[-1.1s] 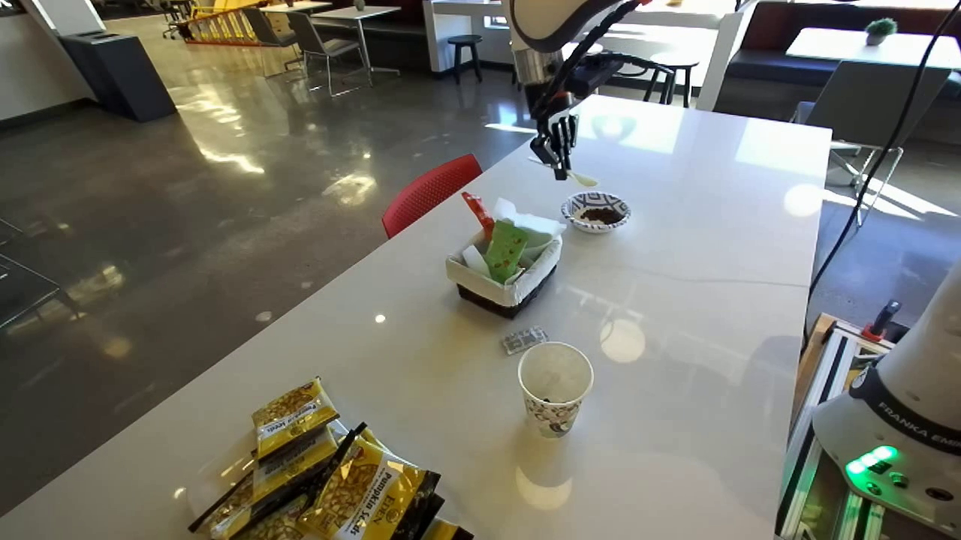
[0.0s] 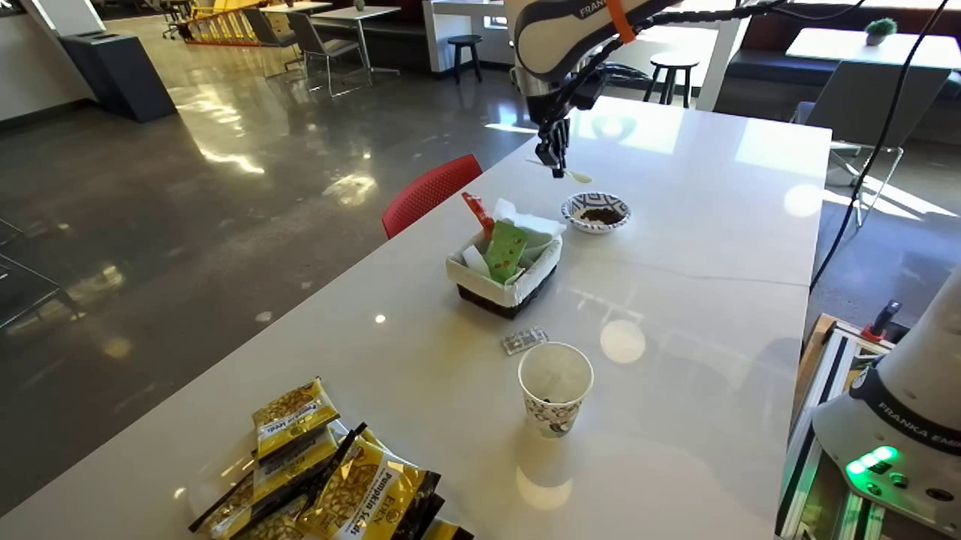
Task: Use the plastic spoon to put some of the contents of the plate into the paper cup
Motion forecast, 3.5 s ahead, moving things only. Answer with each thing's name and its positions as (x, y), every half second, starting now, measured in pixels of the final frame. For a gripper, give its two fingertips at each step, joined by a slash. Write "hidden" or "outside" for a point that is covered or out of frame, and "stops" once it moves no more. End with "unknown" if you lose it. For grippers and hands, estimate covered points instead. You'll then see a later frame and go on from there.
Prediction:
white plastic spoon: (563, 171) (561, 185) (575, 194) (579, 201) (580, 208) stops
gripper: (562, 172)/(560, 175) (560, 187)/(558, 191) (573, 196)/(573, 200) (578, 202)/(578, 205) (576, 208)/(576, 211) (579, 211)/(577, 216) (606, 187)/(603, 205) (647, 142)/(627, 163)

